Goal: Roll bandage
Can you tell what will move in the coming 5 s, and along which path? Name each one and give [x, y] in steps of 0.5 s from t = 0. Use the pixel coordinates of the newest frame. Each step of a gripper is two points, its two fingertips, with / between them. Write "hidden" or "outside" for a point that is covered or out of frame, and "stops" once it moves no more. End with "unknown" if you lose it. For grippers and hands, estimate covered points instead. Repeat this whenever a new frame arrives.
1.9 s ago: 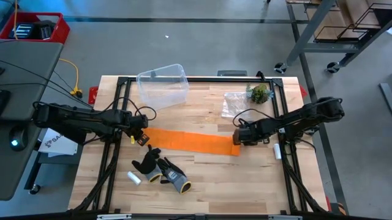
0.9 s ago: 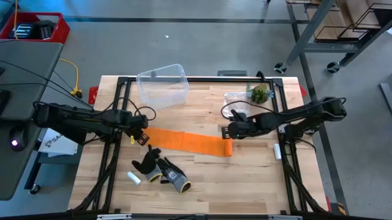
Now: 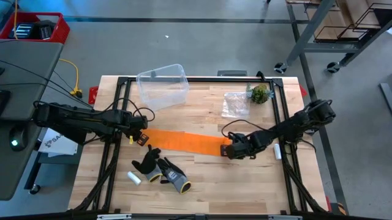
orange bandage: [186, 142] [185, 142] [184, 142] [183, 142] [179, 142] [178, 141] [177, 141] [176, 140] [175, 140] [176, 138] [176, 137]
robot's left gripper: [137, 140]/[137, 140] [137, 140]/[137, 140] [137, 139]/[137, 139] [137, 139]/[137, 139] [137, 139]/[137, 139] [137, 139]/[137, 139] [137, 139]/[137, 139] [137, 139]/[137, 139] [137, 139]/[137, 139] [137, 134]/[137, 134] [137, 129]/[137, 129]
robot's right gripper: [230, 156]/[230, 156] [223, 146]/[223, 146] [231, 139]/[231, 139] [229, 141]/[229, 141] [219, 139]/[219, 139] [212, 134]/[212, 134] [218, 150]/[218, 150] [214, 152]/[214, 152] [202, 147]/[202, 147] [226, 139]/[226, 139] [218, 136]/[218, 136]

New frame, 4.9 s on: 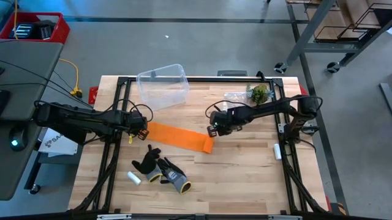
orange bandage: [176, 137] [175, 137] [174, 137] [176, 137] [175, 137] [175, 137] [174, 136] [173, 136] [169, 135] stops
robot's right gripper: [219, 134]/[219, 134] [213, 137]/[213, 137] [200, 131]/[200, 131] [216, 138]/[216, 138] [212, 141]/[212, 141] [199, 134]/[199, 134] [215, 141]/[215, 141] [208, 144]/[208, 144] [196, 134]/[196, 134] stops

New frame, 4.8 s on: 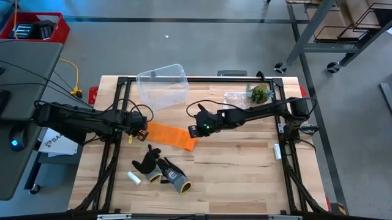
orange bandage: [168, 135] [167, 135] [167, 135] [167, 135] [172, 137] [181, 142] [187, 144] [186, 144] stops
robot's left gripper: [137, 130]/[137, 130] [139, 127]/[143, 128] [143, 126]/[147, 128] [144, 126]/[148, 128] [148, 126]/[152, 128] [155, 132]/[159, 134] [157, 143]/[161, 145] [157, 144]/[161, 147] [153, 142]/[156, 145] [154, 144]/[157, 147] [154, 138]/[158, 141]
robot's right gripper: [194, 134]/[194, 134] [193, 135]/[193, 135] [185, 139]/[185, 139] [188, 139]/[188, 139] [196, 143]/[196, 143] [206, 150]/[206, 150] [210, 147]/[210, 147] [206, 141]/[206, 141] [213, 134]/[213, 134] [223, 150]/[223, 150] [223, 152]/[223, 152]

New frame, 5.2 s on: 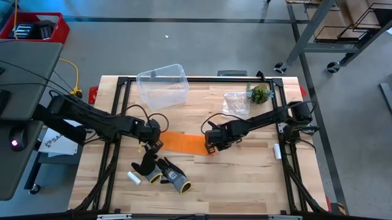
orange bandage: [183, 143] [183, 143] [179, 142] [178, 141] [179, 142] [179, 142] [179, 142] [175, 140] stops
robot's left gripper: [155, 139]/[157, 141] [157, 140]/[157, 140] [156, 142]/[156, 142] [152, 137]/[152, 137] [148, 136]/[148, 136] stops
robot's right gripper: [219, 147]/[219, 147] [216, 144]/[216, 144] [206, 145]/[206, 145] [204, 144]/[204, 144] [203, 142]/[203, 142] [211, 147]/[211, 147] [206, 148]/[206, 148] [199, 143]/[199, 143] [196, 141]/[196, 141] [197, 146]/[197, 146] [194, 144]/[194, 144]

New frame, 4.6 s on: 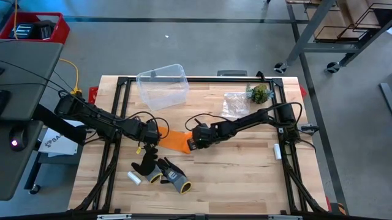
orange bandage: [173, 140] [172, 139] [171, 139] [168, 138] [166, 140] [164, 140] [162, 139] stops
robot's left gripper: [146, 133]/[146, 133] [147, 133]/[147, 133] [147, 133]/[147, 133] [147, 133]/[147, 133] [147, 133]/[147, 133] [143, 134]/[143, 135] [144, 129]/[145, 131] [146, 124]/[148, 126] [154, 120]/[155, 123] stops
robot's right gripper: [196, 146]/[196, 146] [193, 143]/[193, 143] [188, 142]/[188, 142] [184, 135]/[184, 135] [171, 137]/[171, 137] [171, 135]/[171, 135] [171, 141]/[171, 141] [170, 140]/[170, 140] [168, 144]/[168, 144] [179, 149]/[179, 149] [170, 139]/[170, 139]

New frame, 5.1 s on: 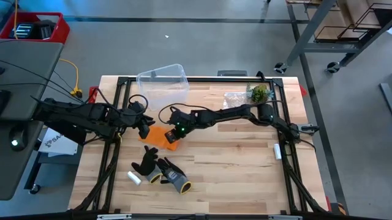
orange bandage: [160, 137] [160, 137] [161, 138] [161, 139] [167, 141] [189, 144] [200, 139] [202, 137] stops
robot's left gripper: [153, 119]/[155, 122] [153, 122]/[154, 125] [151, 126]/[153, 129] [151, 126]/[152, 129] [151, 126]/[152, 129] [157, 131]/[158, 133] [158, 133]/[160, 135] [161, 132]/[163, 135] [167, 137]/[169, 139] [175, 134]/[177, 136] [185, 138]/[185, 138]
robot's right gripper: [170, 138]/[170, 138] [177, 141]/[180, 141] [171, 140]/[179, 141] [174, 140]/[179, 141] [186, 139]/[186, 139] [206, 136]/[207, 136] [217, 133]/[217, 133] [217, 134]/[220, 134] [219, 133]/[226, 131] [223, 127]/[229, 125] [222, 134]/[223, 133]

